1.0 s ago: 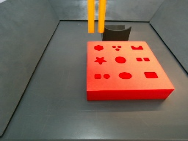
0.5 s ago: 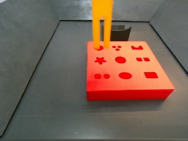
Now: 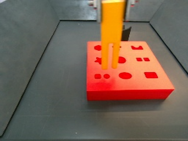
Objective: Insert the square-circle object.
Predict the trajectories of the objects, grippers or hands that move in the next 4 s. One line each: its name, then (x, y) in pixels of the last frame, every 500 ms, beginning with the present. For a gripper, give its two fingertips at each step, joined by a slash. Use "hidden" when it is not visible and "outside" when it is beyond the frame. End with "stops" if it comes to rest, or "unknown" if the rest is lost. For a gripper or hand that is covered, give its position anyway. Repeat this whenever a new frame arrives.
yellow two-pronged peg: (112, 33) (111, 38) (108, 45) (107, 48) (106, 49) (107, 48) (106, 48) (106, 49) (103, 56)
gripper: (121, 18)/(101, 20) (121, 24)/(102, 25) (118, 31)/(100, 31) (116, 38)/(98, 38) (116, 36)/(99, 36) (116, 36)/(99, 36) (116, 36)/(98, 36) (115, 36)/(98, 37) (112, 44)/(95, 44)

